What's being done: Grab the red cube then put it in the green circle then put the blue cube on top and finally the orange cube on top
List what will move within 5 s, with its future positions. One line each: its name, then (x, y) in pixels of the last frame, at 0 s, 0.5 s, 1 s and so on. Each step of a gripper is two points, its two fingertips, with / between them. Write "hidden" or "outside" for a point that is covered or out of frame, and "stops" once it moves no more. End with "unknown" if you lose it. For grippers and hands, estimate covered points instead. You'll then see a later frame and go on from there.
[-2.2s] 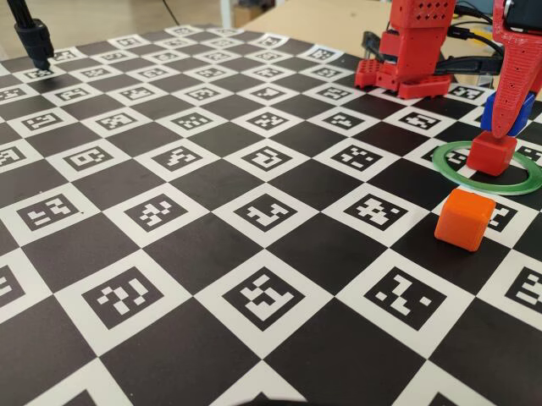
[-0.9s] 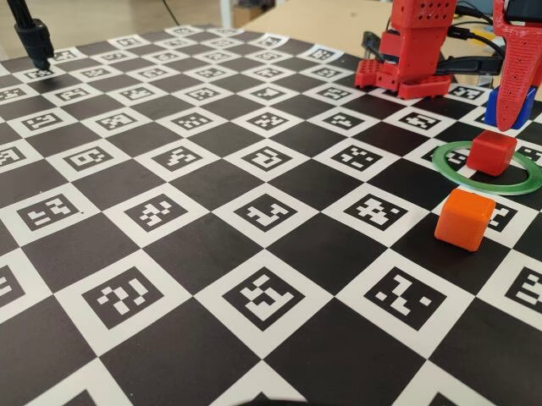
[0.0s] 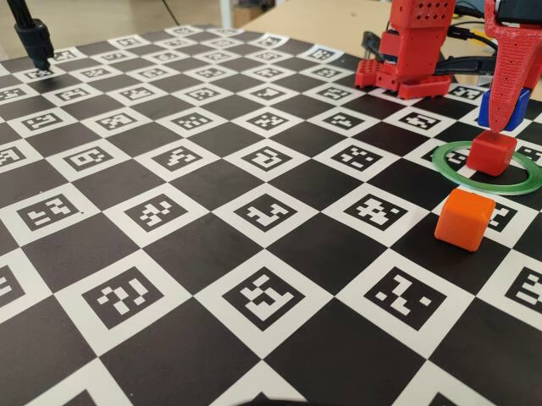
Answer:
blue cube: (504, 109) (504, 113) (503, 116) (502, 119) stops
red robot gripper: (496, 133)/(506, 116) (496, 137)/(506, 120) (494, 139)/(505, 122) (495, 142)/(505, 124) (497, 143)/(506, 125) (495, 144)/(506, 125) (491, 146)/(505, 126) (487, 148)/(504, 126) (487, 149)/(505, 126) outside outside

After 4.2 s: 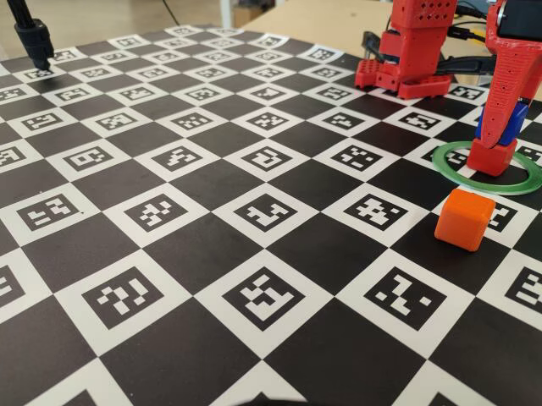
red robot gripper: (487, 149)/(506, 126) outside outside outside outside (441, 78)/(493, 60) (484, 140)/(527, 115) (466, 186)/(512, 157) (447, 226)/(494, 190) (433, 247)/(480, 206) (432, 253)/(474, 211)

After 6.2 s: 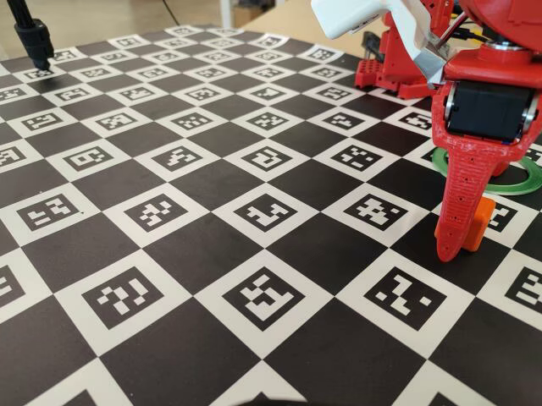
orange cube: (465, 220) (466, 199) (468, 178) (467, 123) (465, 47) (462, 2) (479, 5) (516, 19) (527, 42) (529, 47) (531, 53)
red robot gripper: (445, 261)/(468, 219) (446, 235)/(470, 199) (447, 209)/(471, 179) (445, 149)/(472, 124) (441, 68)/(472, 47) (437, 21)/(470, 1) (454, 26)/(486, 4) (491, 42)/(521, 20) (505, 65)/(531, 45) (509, 71)/(532, 51) (513, 76)/(534, 56)

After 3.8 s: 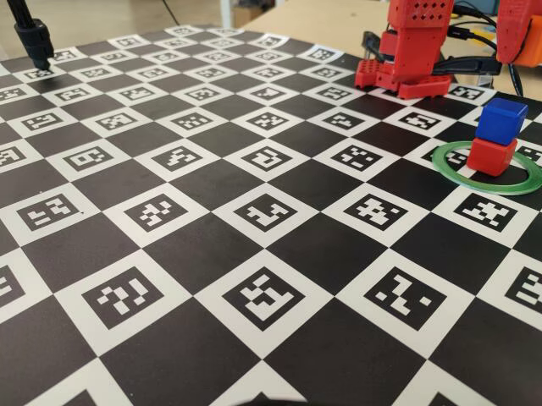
orange cube: (526, 40) (528, 45) (530, 50) (532, 56) (527, 63) (525, 74) (523, 74) (515, 78) (508, 81) stops
red robot gripper: (504, 63)/(530, 42) (508, 69)/(532, 48) (511, 74)/(533, 54) (515, 79)/(534, 60) (509, 85)/(529, 68) (508, 96)/(528, 78) (506, 96)/(525, 79) (497, 100)/(518, 83) (490, 103)/(511, 86) stops

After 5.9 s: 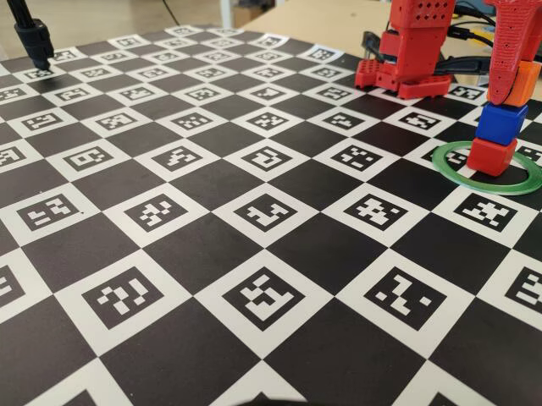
red robot gripper: (496, 105)/(517, 89) (496, 106)/(516, 90) (496, 107)/(516, 90) (495, 106)/(518, 87) (494, 104)/(521, 84) (494, 102)/(523, 81) outside outside (309, 40)/(313, 44) (286, 52)/(289, 55) (275, 79)/(275, 81)

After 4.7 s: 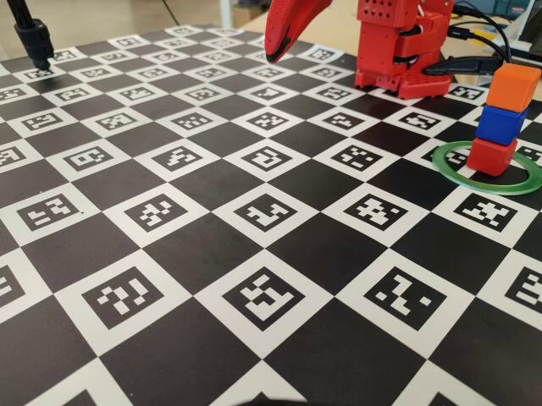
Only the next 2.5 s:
red robot gripper: (270, 60)/(273, 63) (279, 91)/(277, 93) (286, 95)/(280, 96) (310, 101)/(303, 103) (325, 105)/(317, 107) (325, 106)/(318, 107)

